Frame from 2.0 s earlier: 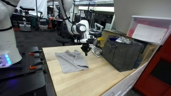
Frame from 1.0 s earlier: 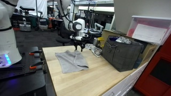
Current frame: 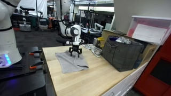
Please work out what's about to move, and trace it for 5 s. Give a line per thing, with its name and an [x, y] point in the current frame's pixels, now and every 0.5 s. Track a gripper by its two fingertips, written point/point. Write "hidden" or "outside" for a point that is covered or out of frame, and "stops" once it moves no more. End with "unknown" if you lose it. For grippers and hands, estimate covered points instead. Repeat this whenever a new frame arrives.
grey towel: [72, 62] [72, 62] [72, 62] [72, 62] [73, 62] [73, 62] [73, 62] [77, 61] [83, 61] [82, 62] [82, 62]
gripper: [78, 57]/[72, 56] [80, 59]/[73, 58] [83, 58]/[76, 58] [83, 59]/[79, 59] [82, 59]/[82, 59] [83, 58]/[82, 58] [86, 57]/[85, 57] [97, 52]/[96, 53] [104, 47]/[101, 50] [101, 47]/[95, 51] [94, 47]/[87, 48]

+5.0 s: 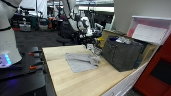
grey towel: [82, 62] [82, 62] [82, 62] [82, 62] [82, 62] [82, 62] [79, 61] [75, 59] [74, 58] stops
gripper: [94, 47]/[87, 48] [84, 50]/[78, 47] [75, 53]/[70, 49] [72, 55]/[68, 52] [71, 56]/[69, 55] [70, 55]/[70, 55] [68, 53]/[68, 53] [65, 48]/[65, 48] [68, 46]/[66, 45] [82, 48]/[76, 46] [84, 51]/[78, 49]

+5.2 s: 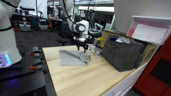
grey towel: [74, 58] [74, 58] [74, 58] [74, 58] [78, 58] [80, 60] stops
gripper: [85, 53]/[79, 50] [87, 56]/[82, 55] [86, 57]/[85, 56] [90, 55]/[89, 55] [99, 51]/[99, 52] [101, 43]/[97, 46] [94, 46]/[88, 47] [92, 54]/[86, 53] [89, 54]/[84, 53] [89, 55]/[83, 54] [88, 55]/[85, 54]

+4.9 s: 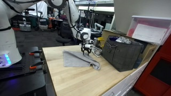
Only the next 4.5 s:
grey towel: [80, 60] [80, 60] [80, 59] [83, 58] stops
gripper: [88, 55]/[84, 54] [88, 54]/[87, 54] [91, 52]/[91, 52] [97, 45]/[96, 45] [99, 42]/[94, 44] [93, 47]/[87, 46] [81, 46]/[76, 44] [77, 38]/[73, 36] [80, 28]/[76, 27] [84, 22]/[79, 21]

